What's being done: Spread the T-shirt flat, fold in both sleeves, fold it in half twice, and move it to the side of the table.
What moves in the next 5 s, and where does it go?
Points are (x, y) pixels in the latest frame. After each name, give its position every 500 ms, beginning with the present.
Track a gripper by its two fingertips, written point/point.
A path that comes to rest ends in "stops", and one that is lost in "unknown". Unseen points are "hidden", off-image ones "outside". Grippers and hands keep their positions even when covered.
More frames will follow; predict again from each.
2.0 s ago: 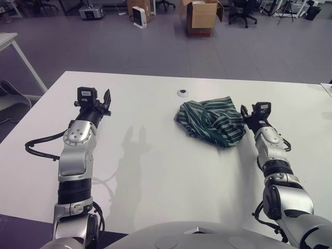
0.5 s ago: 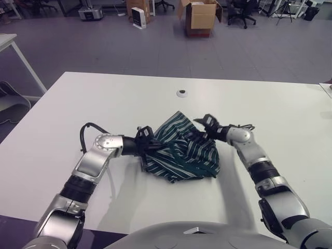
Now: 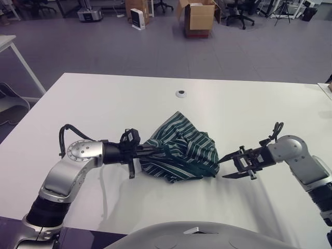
green striped T-shirt: (180, 152) (179, 151) (163, 94) (174, 52) (176, 57) (179, 99) (175, 134) (179, 153) (188, 164) (187, 164) (182, 163)
left gripper: (158, 148)/(161, 151) (152, 148)/(154, 150) (137, 31)/(140, 34) outside outside (166, 112)/(166, 115) (175, 156)/(175, 159) (169, 191)/(167, 197) (154, 202)/(151, 220) (135, 165)/(140, 180) (133, 154)/(138, 169)
right gripper: (217, 162)/(222, 177) (210, 166)/(210, 169) (219, 65)/(219, 69) outside outside (219, 93)/(220, 96) (221, 135)/(222, 138) (237, 168)/(239, 173) (241, 182)/(246, 191) (199, 124)/(196, 133) (205, 134)/(204, 143)

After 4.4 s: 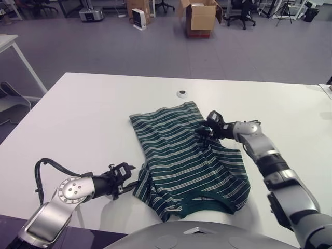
green striped T-shirt: (188, 164) (183, 163) (179, 163) (177, 163) (184, 165) (186, 166) (186, 166) stops
left gripper: (136, 168)/(141, 183) (133, 156)/(139, 171) (130, 145)/(136, 160) (125, 137)/(132, 150) (118, 162)/(128, 168) (124, 174)/(130, 176) (133, 165)/(136, 166) (165, 162)/(168, 165) (176, 164)/(181, 167) (140, 166)/(151, 171) (134, 174)/(146, 181)
right gripper: (197, 122)/(195, 131) (204, 132)/(202, 141) (211, 142)/(210, 151) (222, 152)/(222, 163) (236, 144)/(232, 152) (239, 133)/(232, 139) (239, 135)/(233, 141) (237, 145)/(231, 152) (241, 157)/(235, 164) (245, 166)/(242, 171) (234, 169)/(232, 173)

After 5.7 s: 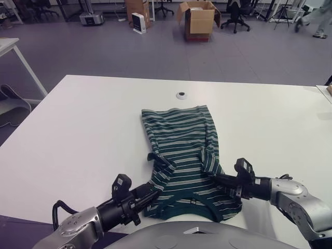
green striped T-shirt: (186, 166) (186, 166) (186, 166) (186, 166) (186, 166) (186, 166) (187, 166) (187, 165) (188, 165) (188, 165) (183, 159)
left gripper: (153, 184)/(160, 191) (137, 184)/(146, 188) (139, 186)/(155, 192) (149, 185)/(156, 189) (147, 182)/(151, 185) (141, 178)/(146, 181) (152, 184)/(155, 187) (156, 179)/(160, 183) (155, 166)/(162, 173) (154, 153)/(163, 162) (152, 140)/(161, 151)
right gripper: (211, 175)/(211, 178) (218, 175)/(217, 180) (219, 169)/(216, 178) (219, 165)/(215, 176) (219, 164)/(215, 175) (220, 162)/(215, 173) (220, 160)/(215, 170) (214, 156)/(210, 166) (204, 151)/(200, 163) (194, 147)/(191, 159) (190, 146)/(187, 160)

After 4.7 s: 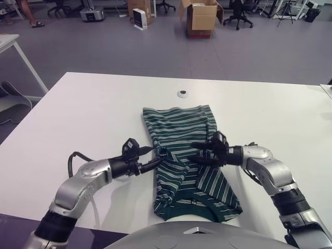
green striped T-shirt: (188, 164) (180, 156) (175, 150) (175, 150) (175, 150) (178, 150) (180, 148) (176, 138) (177, 130) (175, 133) (175, 147)
left gripper: (154, 148)/(164, 158) (150, 134)/(158, 146) (145, 135)/(150, 153) (139, 160)/(136, 188) (143, 173)/(140, 191) (146, 164)/(145, 173) (150, 133)/(149, 139) (153, 108)/(154, 112) (141, 93)/(150, 99) (114, 91)/(131, 95) (86, 98)/(109, 96)
right gripper: (190, 145)/(187, 158) (190, 147)/(188, 162) (193, 158)/(192, 174) (201, 183)/(204, 201) (205, 189)/(207, 199) (215, 167)/(215, 171) (220, 129)/(221, 133) (202, 115)/(202, 119) (205, 100)/(201, 105) (186, 116)/(183, 124) (178, 148)/(181, 165)

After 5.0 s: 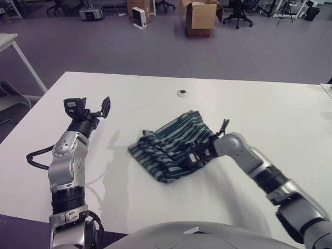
green striped T-shirt: (175, 147) (196, 142) (195, 142) (194, 151) (193, 161) (192, 170) (197, 170) (196, 169) (182, 168) (137, 158) (86, 140)
left gripper: (86, 98)/(109, 96) (154, 129)/(160, 158) (174, 143)/(169, 173) (170, 155)/(167, 177) (167, 168)/(165, 182) (164, 181)/(162, 186) (174, 151)/(173, 156) (175, 142)/(177, 149) (174, 140)/(179, 151) (136, 136)/(145, 144) (73, 100)/(88, 99)
right gripper: (178, 148)/(181, 165) (219, 145)/(223, 167) (210, 159)/(211, 179) (217, 167)/(218, 183) (224, 176)/(226, 188) (232, 185)/(233, 192) (225, 146)/(226, 151) (216, 145)/(217, 152) (214, 137)/(213, 149) (221, 112)/(215, 119) (246, 101)/(236, 102)

